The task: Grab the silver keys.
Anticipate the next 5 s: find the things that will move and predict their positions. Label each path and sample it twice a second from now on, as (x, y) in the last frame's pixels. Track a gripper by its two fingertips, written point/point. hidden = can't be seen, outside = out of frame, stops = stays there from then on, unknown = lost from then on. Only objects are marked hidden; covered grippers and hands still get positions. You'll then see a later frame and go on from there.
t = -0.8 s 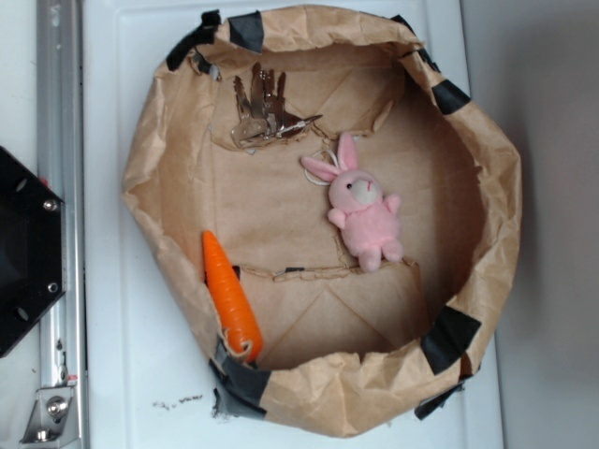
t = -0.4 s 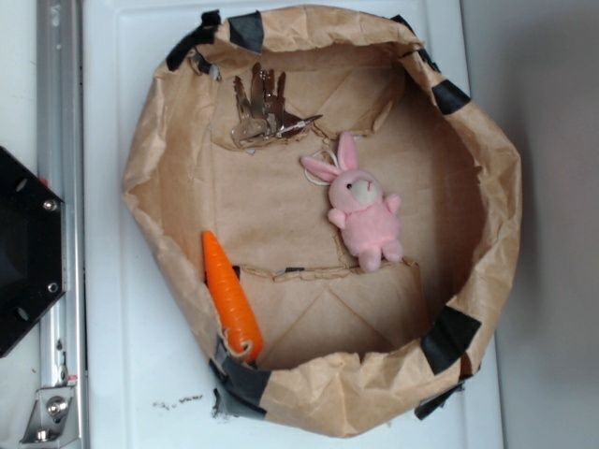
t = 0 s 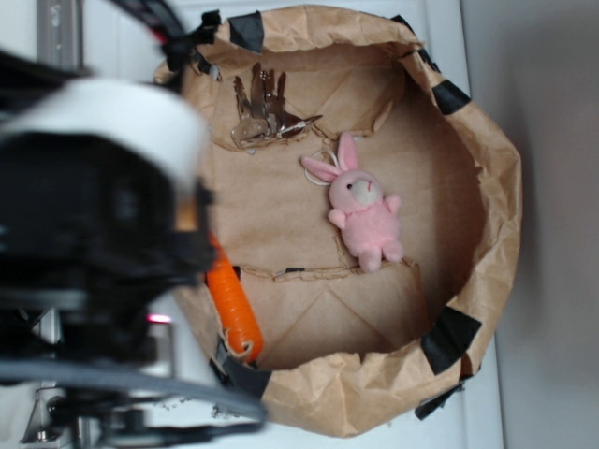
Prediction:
black robot gripper: (117, 159)/(112, 313) (211, 124)/(223, 251) (251, 120)/(264, 239) (259, 118)/(269, 235) (253, 101)/(263, 218) (246, 82)/(258, 199) (243, 70)/(259, 186) (247, 70)/(271, 182) (251, 70)/(284, 178) (251, 74)/(292, 171) (253, 79)/(290, 166)

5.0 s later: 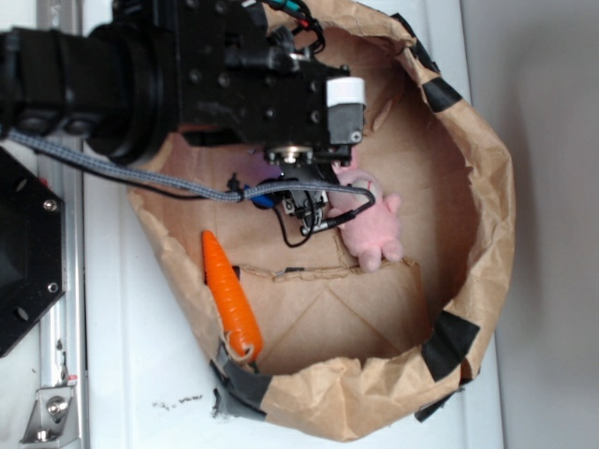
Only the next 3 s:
black robot gripper: (253, 79)/(290, 166) (264, 107)/(278, 138) (267, 118)/(275, 135) (264, 125)/(271, 140) (254, 150)/(261, 166) (254, 177)/(260, 193) (279, 187)/(285, 204)

